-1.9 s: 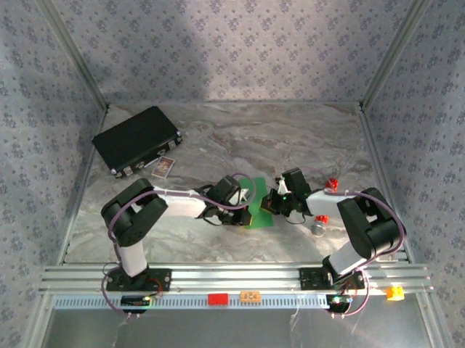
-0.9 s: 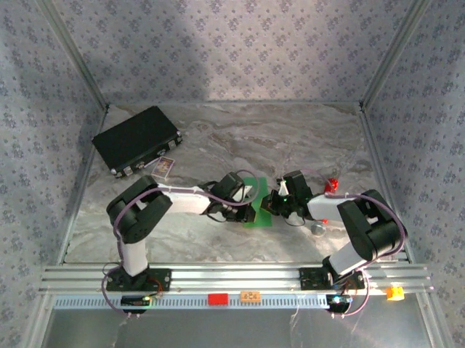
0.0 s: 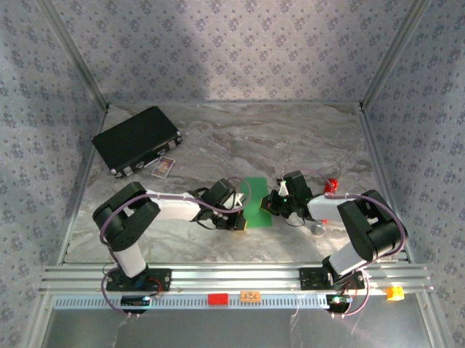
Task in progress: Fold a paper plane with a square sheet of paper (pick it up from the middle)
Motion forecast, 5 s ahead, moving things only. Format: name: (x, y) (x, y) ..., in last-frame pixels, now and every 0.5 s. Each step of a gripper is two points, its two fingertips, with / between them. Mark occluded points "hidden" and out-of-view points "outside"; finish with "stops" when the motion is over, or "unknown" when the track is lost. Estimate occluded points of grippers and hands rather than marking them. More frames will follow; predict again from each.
robot's left gripper: (244, 228)/(244, 228) (248, 213)/(248, 213) stops
robot's right gripper: (261, 206)/(261, 206) (262, 198)/(266, 200) (272, 212)/(279, 217) (266, 217)/(274, 222) (261, 216)/(270, 221) (257, 212)/(267, 218) (258, 200)/(266, 207) (261, 204)/(269, 211) (263, 202)/(269, 208) stops

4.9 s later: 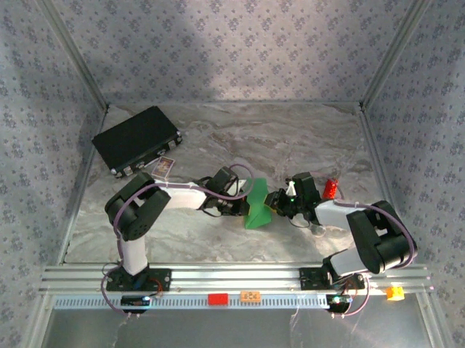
green folded paper: (255, 202) (255, 203) (256, 202) (257, 202) (273, 190) hidden (246, 206) stops
robot's left gripper: (249, 213)/(249, 213) (249, 213)/(249, 213) (248, 213)/(248, 213) (245, 209)/(248, 209) (224, 189)/(230, 190) (195, 184)/(203, 184) (175, 185)/(182, 183) (197, 196)/(204, 195) (228, 205)/(234, 205) (229, 206)/(236, 205) (232, 210)/(237, 208)
robot's right gripper: (264, 202)/(267, 205) (265, 203)/(267, 205) (264, 202)/(266, 204) (266, 200)/(266, 201) (279, 188)/(280, 189) (286, 188)/(287, 188) (242, 204)/(245, 203) (255, 200)/(260, 201) (254, 206)/(254, 207) stops

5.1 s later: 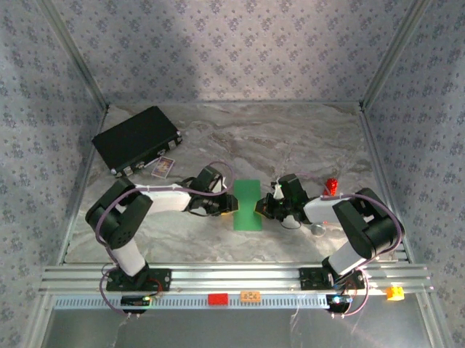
robot's left gripper: (231, 211)/(237, 209) (232, 211)/(236, 209) (233, 211)/(236, 209) (237, 210)/(240, 209) (236, 207)/(243, 205) (238, 205)/(242, 204) (240, 205)/(240, 205) (236, 208)/(236, 208) (237, 205)/(237, 205) stops
robot's right gripper: (255, 210)/(255, 210) (255, 209)/(255, 210) (255, 210)/(255, 210) (255, 210)/(255, 210) (255, 210)/(255, 210) (255, 210)/(256, 210) (256, 210)/(258, 211) (253, 204)/(263, 205) (236, 232)/(247, 219) (229, 232)/(239, 219) (235, 226)/(240, 220)

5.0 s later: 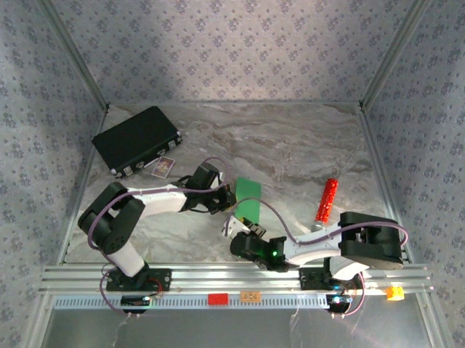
green folded paper: (247, 204) (247, 204) (246, 203) (245, 202) (244, 205) (243, 212) stops
robot's left gripper: (237, 204)/(237, 204) (237, 205)/(237, 205) (231, 206)/(236, 204) (219, 201)/(229, 197) (219, 201)/(228, 198) (234, 199)/(236, 198) (236, 205)/(237, 205) stops
robot's right gripper: (235, 226)/(240, 220) (238, 224)/(239, 223) (239, 224)/(239, 224) (239, 217)/(239, 216) (238, 223)/(238, 222) (236, 229)/(237, 228) (237, 228)/(237, 228) (248, 220)/(249, 220) (251, 221)/(252, 220) stops

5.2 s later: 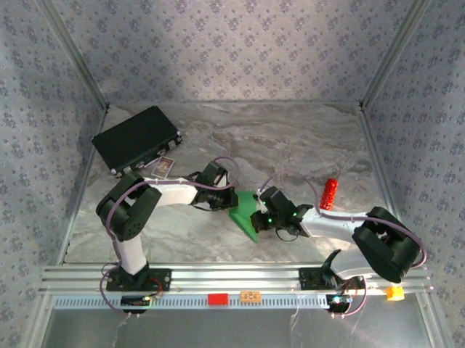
robot's left gripper: (236, 205)/(237, 205) (236, 205)/(237, 205) (236, 202)/(240, 201) (236, 198)/(238, 197) (246, 216)/(246, 216) (245, 219)/(245, 219) (245, 217)/(245, 217) (243, 221)/(243, 221) stops
robot's right gripper: (253, 220)/(253, 220) (253, 221)/(254, 221) (253, 221)/(254, 221) (252, 220)/(253, 220) (252, 219)/(253, 219) (252, 219)/(253, 219) (252, 219)/(253, 219) (252, 219)/(253, 219) (251, 216)/(256, 215) (246, 223)/(246, 223) (240, 229)/(241, 229)

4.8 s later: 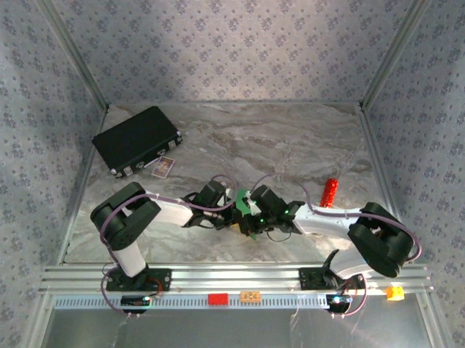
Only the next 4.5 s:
robot's left gripper: (243, 221)/(243, 221) (243, 221)/(243, 221) (243, 220)/(243, 220) (243, 220)/(243, 220) (242, 220)/(242, 220) (242, 220)/(242, 220) (244, 218)/(244, 218) (242, 221)/(242, 221) (236, 215)/(236, 215) (228, 210)/(228, 210)
robot's right gripper: (240, 229)/(241, 228) (243, 232)/(243, 232) (250, 237)/(251, 236) (254, 239)/(255, 239) (257, 237)/(258, 237) (244, 225)/(245, 225) (248, 227)/(249, 227) stops

